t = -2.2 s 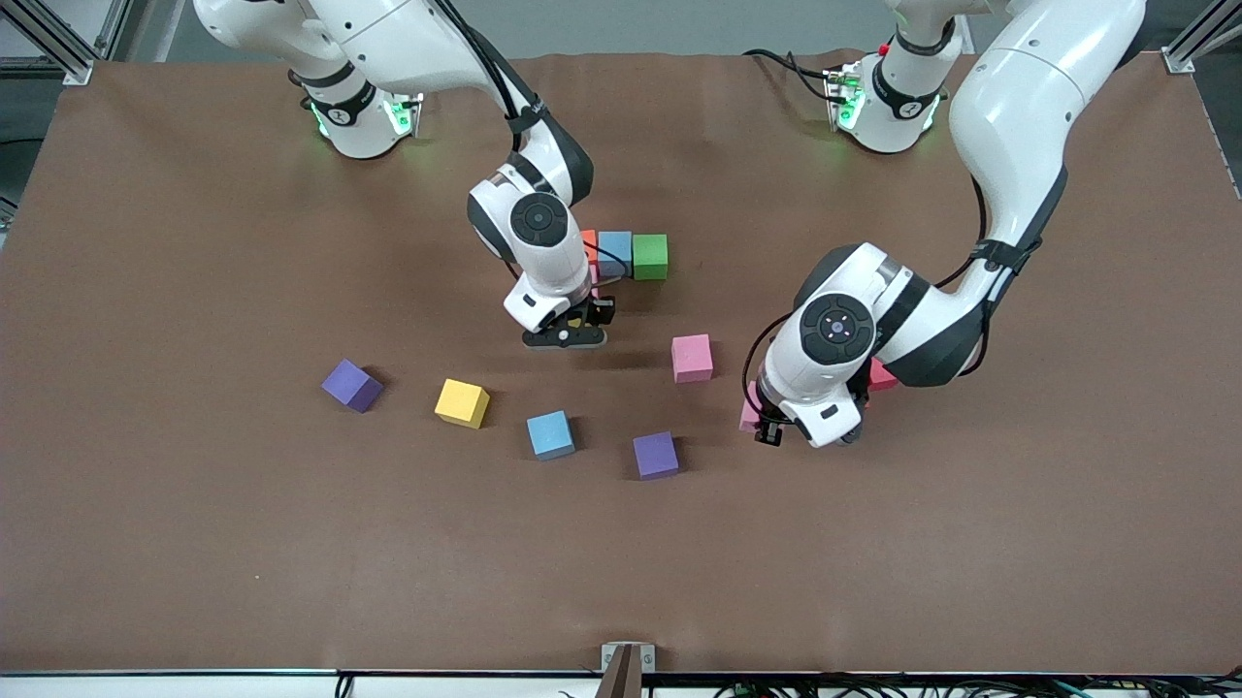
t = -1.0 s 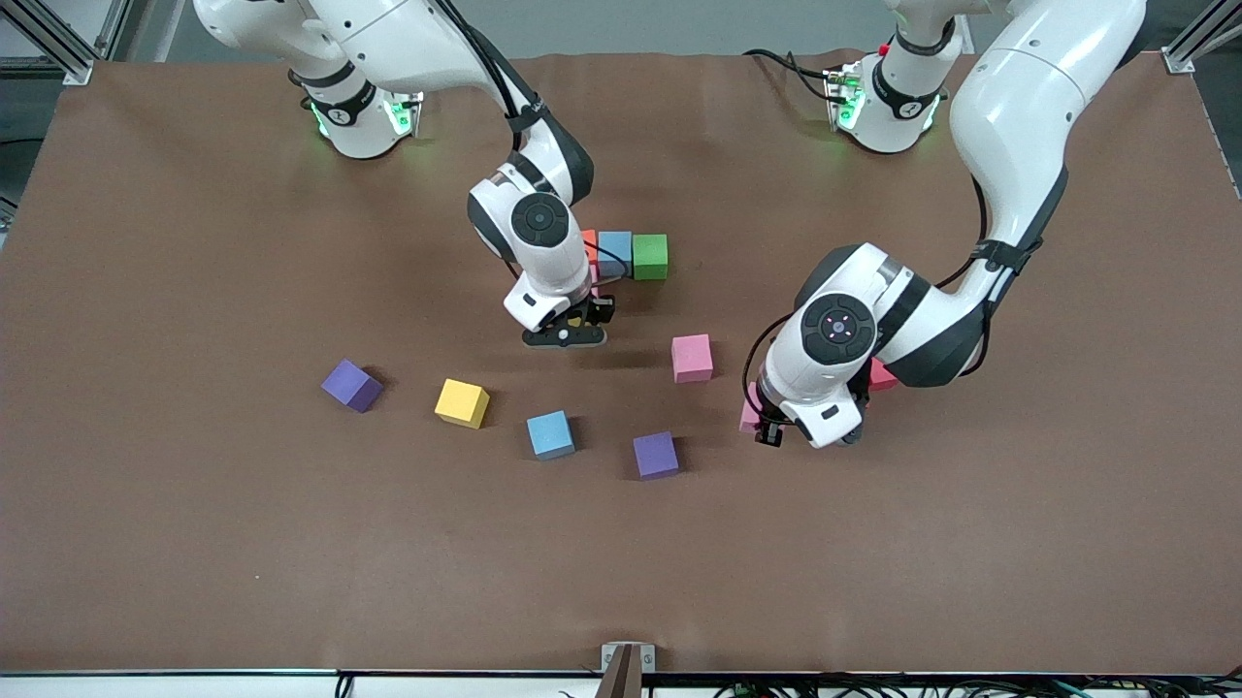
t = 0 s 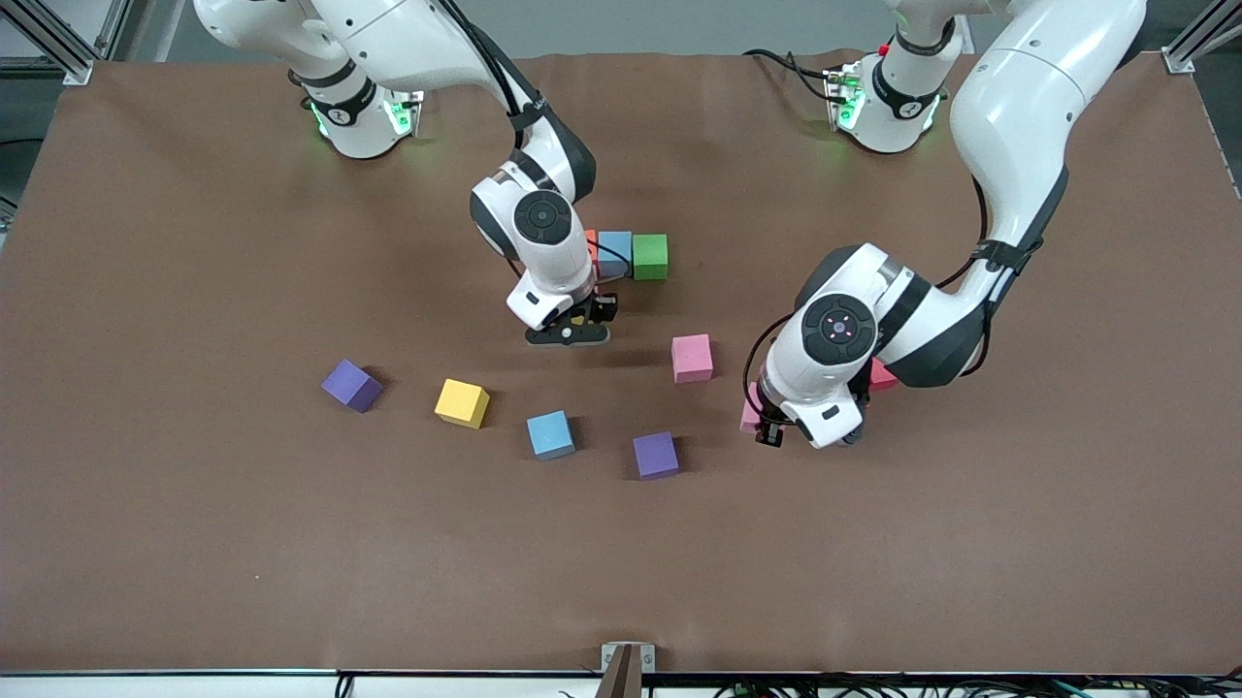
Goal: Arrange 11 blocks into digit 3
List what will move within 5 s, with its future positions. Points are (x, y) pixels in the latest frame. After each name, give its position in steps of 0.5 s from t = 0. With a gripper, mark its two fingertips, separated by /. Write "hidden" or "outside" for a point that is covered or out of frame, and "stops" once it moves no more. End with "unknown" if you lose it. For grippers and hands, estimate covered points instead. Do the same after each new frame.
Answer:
pink cube: (761, 407) (761, 407) (761, 407) (761, 407) (760, 407) (736, 393) (696, 366) (650, 337) (630, 326) (625, 323) (620, 322)
robot's left gripper: (763, 428)/(769, 396) (762, 429)/(768, 397) (762, 430)/(768, 397) (762, 430)/(768, 397) (762, 430)/(768, 397) (748, 421)/(753, 389) (699, 381)/(699, 349) (651, 350)/(650, 319) (631, 340)/(631, 312) (628, 331)/(627, 304) (622, 332)/(622, 304)
robot's right gripper: (568, 327)/(596, 325) (568, 327)/(596, 325) (568, 326)/(596, 325) (567, 326)/(595, 325) (557, 329)/(606, 326) (544, 345)/(597, 345) (462, 382)/(514, 395) (481, 384)/(514, 425) (517, 395)/(540, 442) (547, 397)/(567, 443) (544, 404)/(562, 448)

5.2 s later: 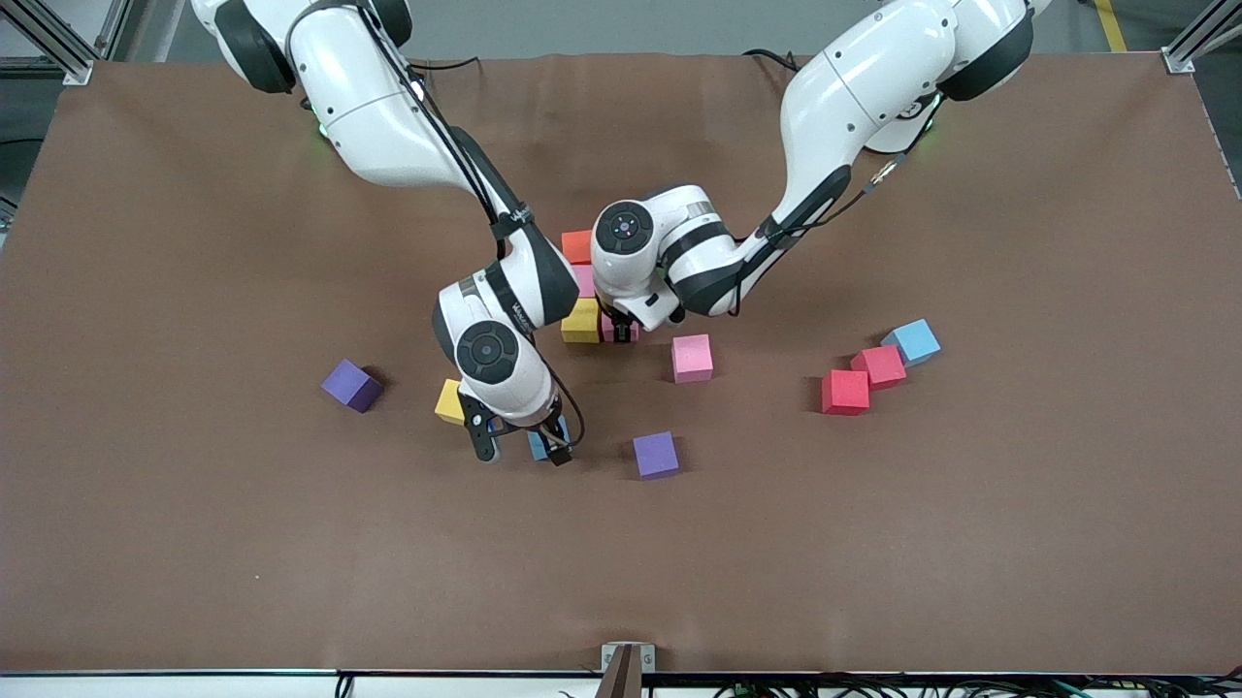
light blue cube: (549, 434) (549, 434) (549, 434) (549, 434) (551, 431) (556, 419) (566, 388) (573, 366) (577, 358) stops
robot's left gripper: (621, 334)/(621, 306) (620, 335)/(620, 307) (620, 345)/(620, 303) (622, 346)/(622, 300) (636, 341)/(638, 294) (701, 391)/(696, 341) (698, 373)/(693, 325) (698, 368)/(693, 320) (696, 368)/(692, 321) (695, 369)/(692, 327) (685, 362)/(682, 331)
robot's right gripper: (546, 404)/(564, 450) (547, 404)/(565, 453) (534, 410)/(551, 459) (537, 415)/(551, 452) (536, 425)/(553, 445) (545, 414)/(571, 418) (550, 386)/(577, 386) (558, 362)/(584, 360) (560, 359)/(587, 357) stops

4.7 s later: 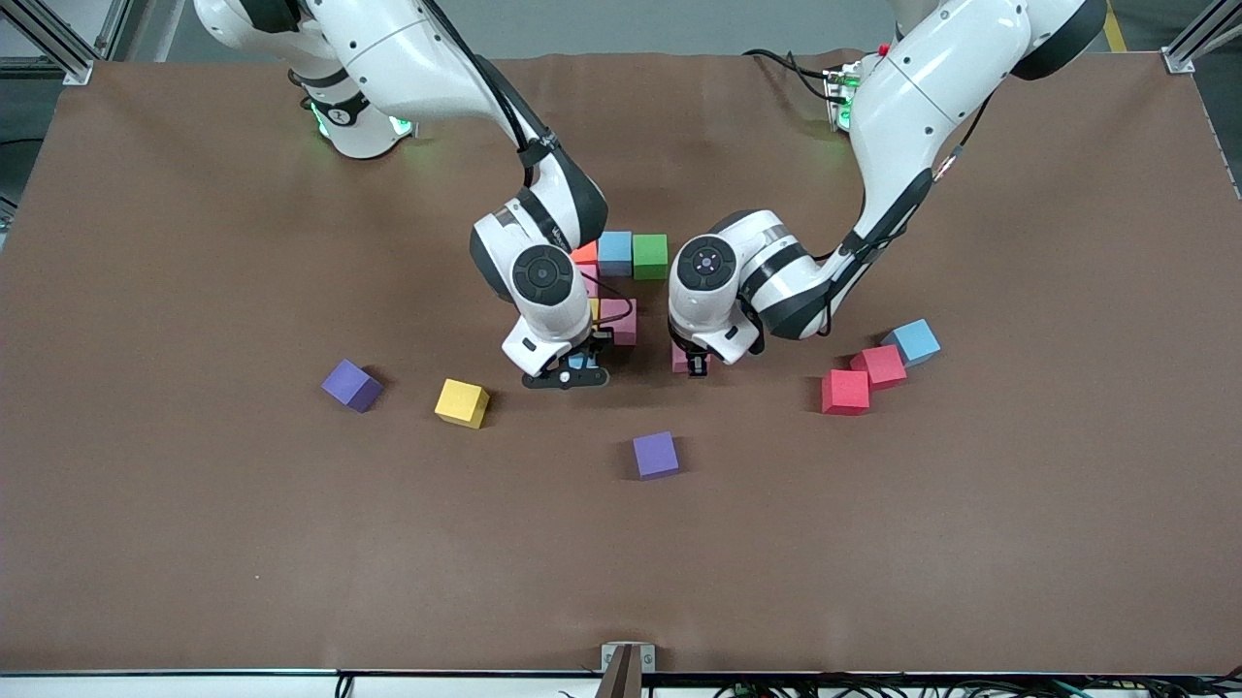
pink cube: (691, 349) (665, 335) (658, 331) (651, 326) stops
robot's left gripper: (694, 366)/(692, 336) (669, 349)/(667, 320) (658, 343)/(657, 314) (655, 342)/(654, 314) (652, 342)/(651, 312) (653, 356)/(651, 309) (671, 344)/(670, 295) (763, 389)/(754, 336) (846, 407)/(836, 355) (861, 411)/(853, 361) (855, 415)/(852, 365)
robot's right gripper: (563, 354)/(590, 353) (564, 353)/(591, 352) (563, 352)/(589, 351) (565, 352)/(591, 351) (566, 353)/(592, 352) (563, 352)/(589, 352) (563, 352)/(589, 352) (550, 351)/(598, 350) (533, 355)/(586, 355) (434, 391)/(487, 405) (413, 404)/(461, 420)

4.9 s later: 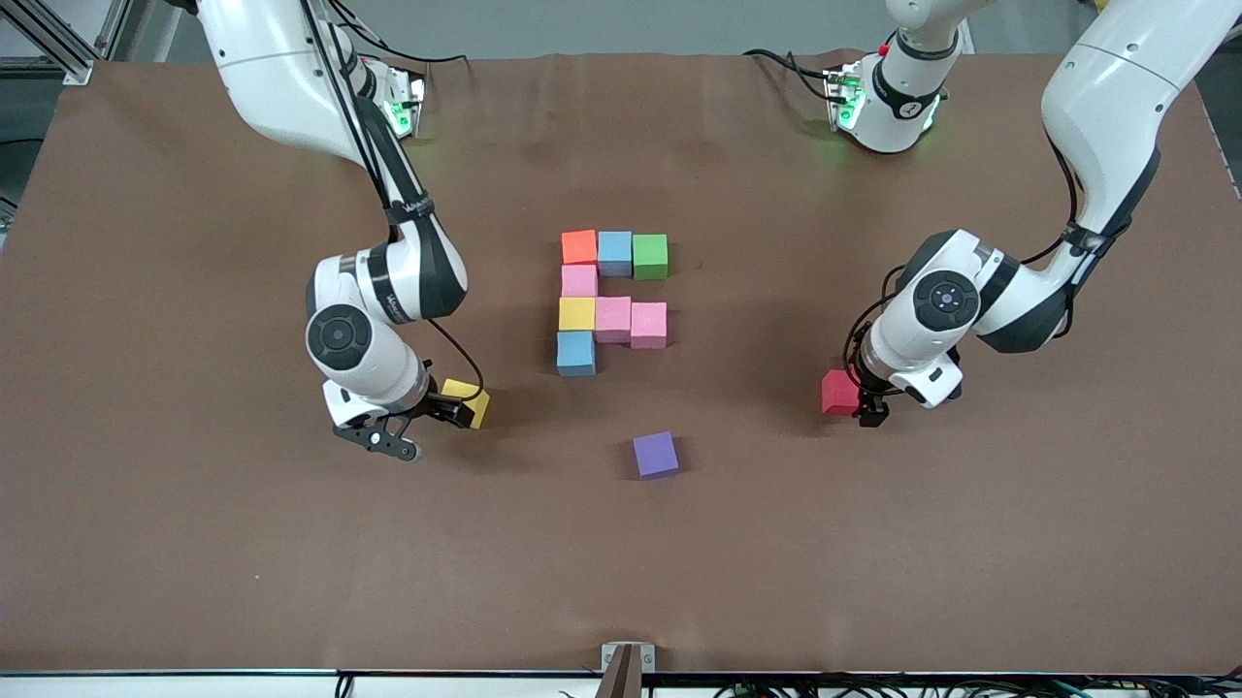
yellow cube: (462, 403) (462, 403) (462, 403) (462, 403) (462, 403) (509, 399) (547, 395) (567, 394) stops
red cube: (844, 392) (844, 392) (844, 392) (825, 392) (768, 397) (747, 402) (734, 406) stops
robot's left gripper: (860, 414)/(855, 364) (852, 414)/(849, 365) (854, 409)/(854, 378) (834, 407)/(834, 376) (779, 415)/(777, 382) (743, 418)/(741, 386) stops
robot's right gripper: (412, 405)/(460, 422) (419, 403)/(466, 420) (422, 404)/(468, 422) (431, 400)/(479, 416) (445, 396)/(480, 407) (489, 399)/(522, 401) (537, 390)/(571, 389) (554, 389)/(588, 387) stops

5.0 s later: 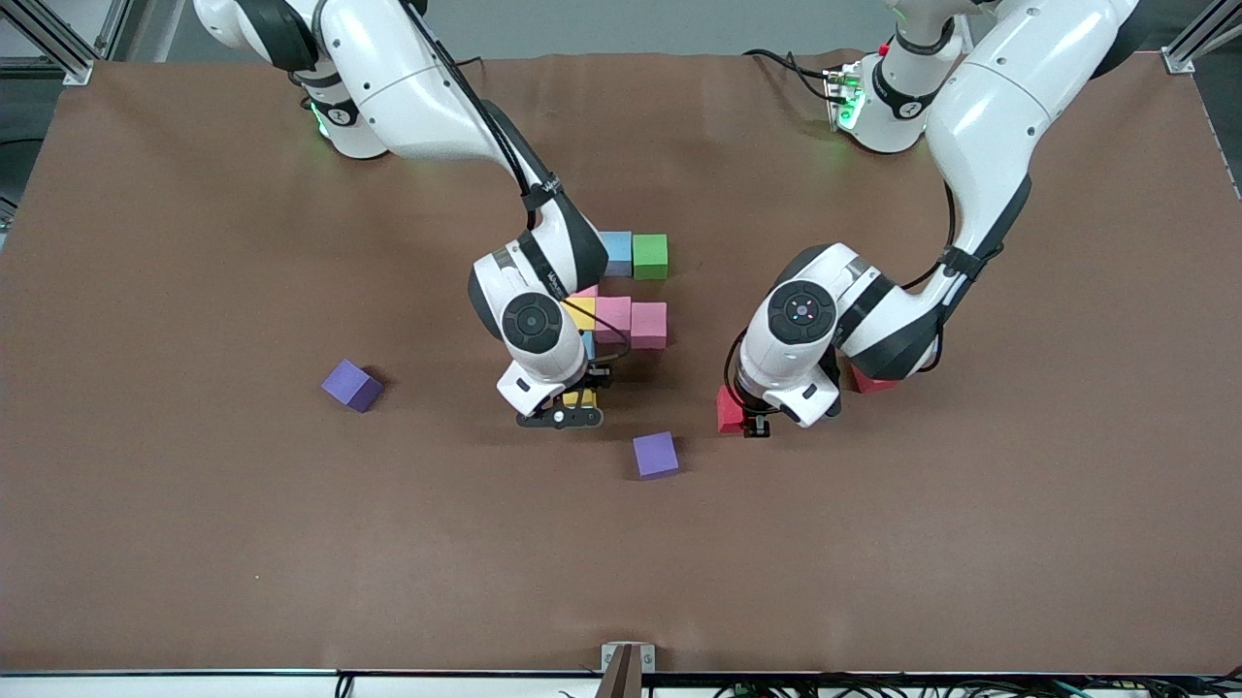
red cube: (737, 409) (736, 409) (734, 409) (720, 403) (706, 401) (702, 405) (702, 405) (702, 405) (686, 394) (671, 385) (642, 387)
robot's left gripper: (748, 425)/(745, 393) (747, 425)/(745, 392) (746, 424)/(744, 392) (732, 419)/(730, 386) (716, 416)/(713, 384) (712, 419)/(709, 387) (712, 420)/(709, 388) (712, 420)/(709, 388) (690, 406)/(689, 374) (677, 397)/(677, 366) (648, 400)/(648, 370)
robot's right gripper: (560, 388)/(593, 387) (560, 386)/(593, 386) (562, 386)/(595, 385) (562, 386)/(595, 386) (562, 387)/(595, 387) (560, 388)/(593, 388) (561, 388)/(593, 388) (547, 390)/(597, 389) (551, 392)/(602, 391) (491, 399)/(547, 406) (340, 424)/(394, 447)

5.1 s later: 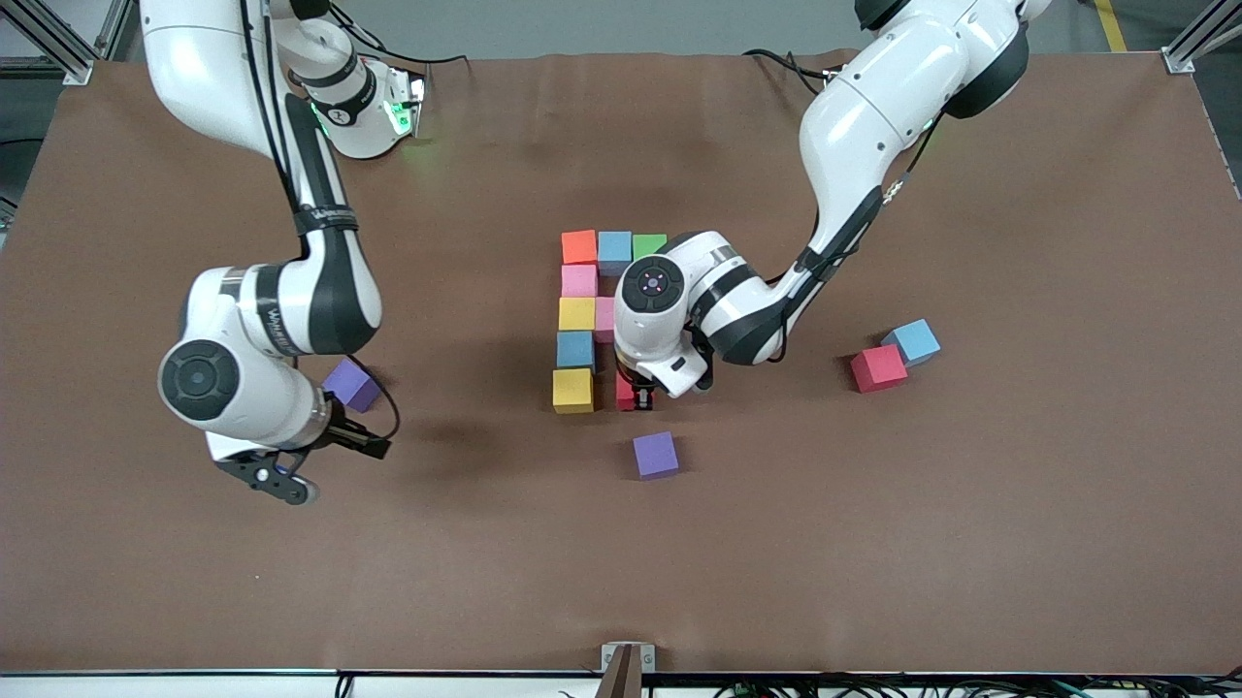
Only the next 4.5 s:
robot's left gripper: (641, 402)/(641, 372) (628, 412)/(628, 383) (623, 411)/(624, 382) (621, 410)/(621, 379) (622, 425)/(622, 376) (660, 445)/(654, 393) (676, 460)/(666, 408) (675, 467)/(663, 417) (671, 469)/(659, 419) (665, 472)/(654, 425)
robot's right gripper: (324, 421)/(377, 446) (279, 392)/(322, 423) (298, 375)/(336, 403) (301, 375)/(339, 403) (304, 384)/(345, 409) (266, 370)/(318, 385) (218, 354)/(277, 366) (175, 348)/(243, 358) (107, 322)/(183, 324) (48, 313)/(132, 315)

